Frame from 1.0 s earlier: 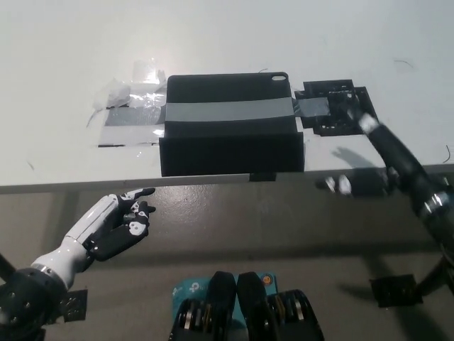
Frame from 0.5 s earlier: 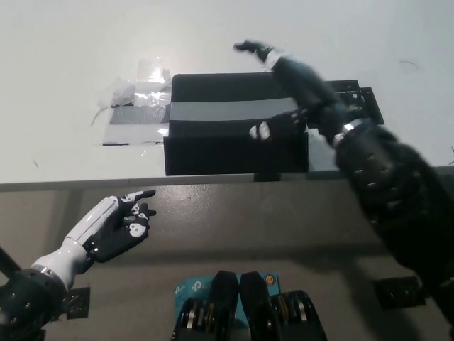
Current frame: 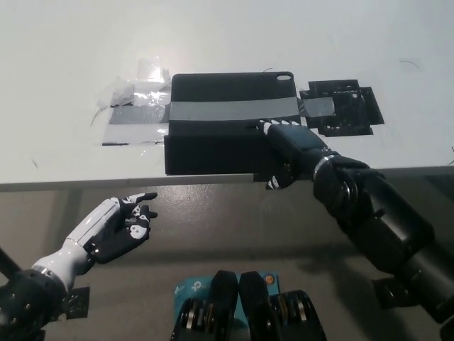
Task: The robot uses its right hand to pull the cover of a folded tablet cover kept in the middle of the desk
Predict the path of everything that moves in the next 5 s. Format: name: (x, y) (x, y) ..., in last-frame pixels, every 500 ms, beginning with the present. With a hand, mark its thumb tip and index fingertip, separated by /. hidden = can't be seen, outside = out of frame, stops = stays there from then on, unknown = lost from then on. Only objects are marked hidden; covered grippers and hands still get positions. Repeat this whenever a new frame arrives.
black tablet cover: (233, 124) (233, 124) (233, 124) (233, 124) (233, 124) (233, 124) (233, 124) (235, 125) (235, 127) (234, 138) (236, 148)
left robot hand: (145, 206)/(157, 194) (146, 205)/(157, 193) (145, 201)/(157, 188) (144, 200)/(156, 187) (144, 200)/(155, 186) (144, 200)/(155, 187) (145, 201)/(156, 188) (145, 200)/(156, 188) (144, 199)/(156, 186) stops
right robot hand: (267, 188)/(248, 127) (273, 189)/(248, 129) (277, 209)/(252, 153) (279, 232)/(251, 170) (265, 216)/(241, 151) (240, 160)/(215, 92) (267, 181)/(238, 121) (269, 195)/(245, 133) (270, 204)/(254, 144) (275, 250)/(263, 186) (283, 264)/(278, 195)

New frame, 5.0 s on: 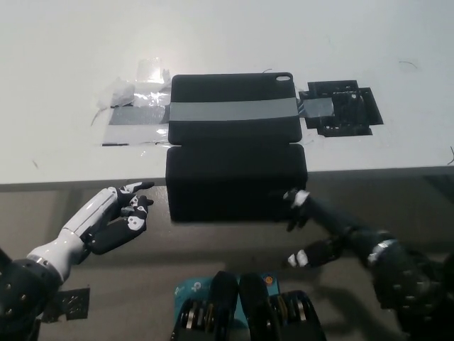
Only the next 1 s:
left robot hand: (143, 196)/(154, 183) (143, 201)/(153, 188) (140, 213)/(152, 202)
right robot hand: (283, 264)/(278, 195) (354, 190)/(374, 112) (364, 213)/(392, 151)

